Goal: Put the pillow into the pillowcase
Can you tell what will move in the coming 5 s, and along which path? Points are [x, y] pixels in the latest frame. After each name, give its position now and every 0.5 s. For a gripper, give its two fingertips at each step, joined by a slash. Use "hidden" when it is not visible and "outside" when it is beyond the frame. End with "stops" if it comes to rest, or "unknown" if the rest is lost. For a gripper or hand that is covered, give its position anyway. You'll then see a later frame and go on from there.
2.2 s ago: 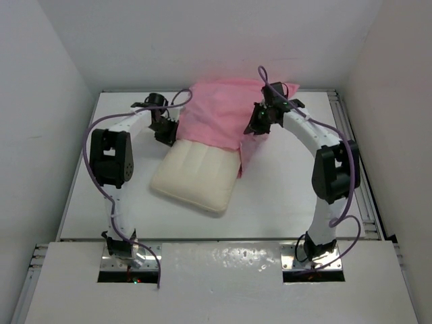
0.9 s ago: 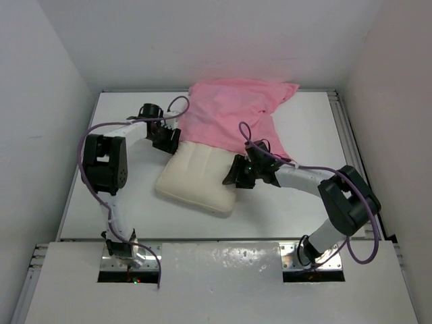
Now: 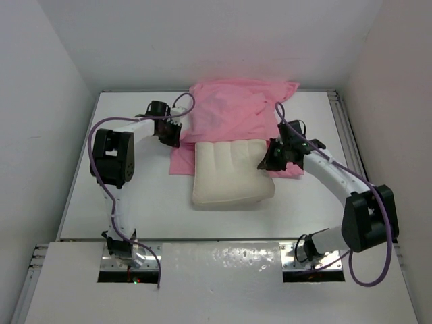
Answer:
cream pillow: [228, 154] [227, 156] [227, 157] [227, 157] [233, 154] [240, 151] stops
robot's left gripper: [177, 146]/[178, 146] [164, 147]/[172, 152] [157, 166]/[170, 171] [172, 161]/[173, 162] [166, 139]/[167, 139] [152, 91]/[154, 92] [170, 142]/[169, 166] [195, 162]/[183, 181] [190, 169]/[181, 180] [189, 175]/[185, 181] [195, 175]/[186, 194]
robot's right gripper: [260, 167]/[261, 167] [260, 164]/[276, 169] [285, 156]/[305, 166] [286, 167]/[295, 172] [288, 150]/[289, 150] [306, 90]/[306, 90] [291, 128]/[303, 135] [299, 130]/[314, 142] [298, 135]/[313, 147] [302, 151]/[317, 163] [304, 157]/[320, 170]

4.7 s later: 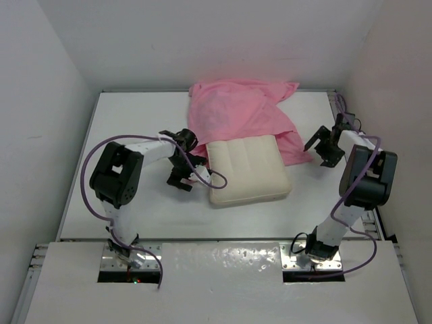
cream pillow: [242, 152] [242, 152] [242, 152] [242, 152] [242, 152] [241, 152] [238, 155] [238, 155] [237, 154] [230, 142] [224, 120]
pink satin pillowcase: [240, 124] [240, 124] [240, 124] [240, 124] [240, 124] [240, 124] [236, 124] [236, 124] [236, 124] [237, 117] [229, 128]
robot's left gripper: [192, 171]/[181, 189] [192, 179]/[187, 191] [198, 170]/[198, 171] [190, 169]/[190, 170] [192, 172]/[192, 174] [188, 168]/[188, 169] [188, 183]/[188, 185] [189, 168]/[189, 187] [191, 179]/[191, 181] [177, 136]/[177, 137] [168, 91]/[169, 92]
robot's right gripper: [305, 151]/[321, 164] [302, 160]/[317, 173] [301, 158]/[314, 174] [306, 146]/[315, 162] [307, 152]/[307, 153] [305, 162]/[305, 162] [294, 167]/[308, 178] [296, 157]/[311, 169] [299, 162]/[299, 162] [296, 147]/[296, 148] [312, 108]/[312, 108]

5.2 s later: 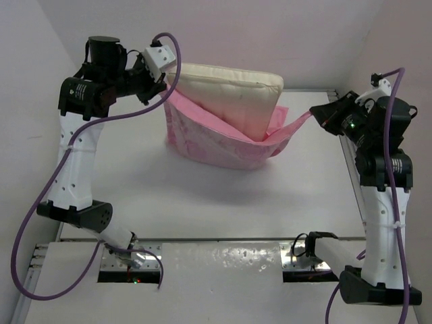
pink satin pillowcase: [226, 132] [219, 131] [218, 114] [216, 79] [214, 71] [206, 96] [195, 135] [202, 151] stops
robot's left gripper: [166, 84]/[167, 86] [162, 60]/[163, 62] [143, 6]/[145, 8] outside outside outside [147, 32]/[149, 33] [176, 52]/[177, 52] [189, 65]/[191, 65] [146, 60]/[166, 66] [145, 77]/[166, 90]
robot's right gripper: [313, 108]/[314, 108] [313, 100]/[313, 100] [326, 58]/[326, 58] [343, 6]/[344, 6] outside outside [292, 64]/[292, 64] [290, 113]/[290, 113] [304, 109]/[305, 109] [299, 94]/[313, 108] [271, 110]/[287, 122]

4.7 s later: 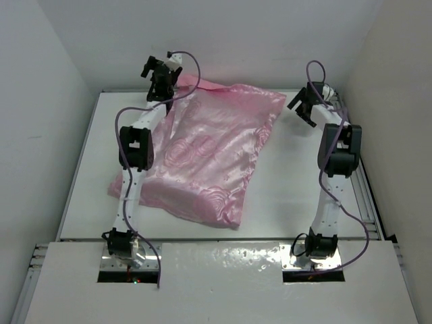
pink satin pillowcase: [203, 154] [203, 154] [204, 155] [210, 145] stops
robot's left gripper: [146, 64]/[166, 71] [132, 116]/[154, 125] [134, 178]/[138, 178] [143, 106]/[152, 110] [121, 91]/[144, 99] [115, 147]/[137, 152] [113, 150]/[136, 154] [112, 150]/[134, 153] [103, 138]/[126, 140] [87, 143]/[113, 143] [73, 140]/[100, 138]
robot's right gripper: [292, 108]/[308, 120] [266, 112]/[280, 125] [280, 131]/[280, 132] [264, 168]/[276, 175] [282, 116]/[303, 125] [272, 111]/[272, 111] [283, 108]/[284, 109] [297, 102]/[298, 102] [294, 121]/[295, 122] [301, 143]/[302, 144] [311, 129]/[329, 144]

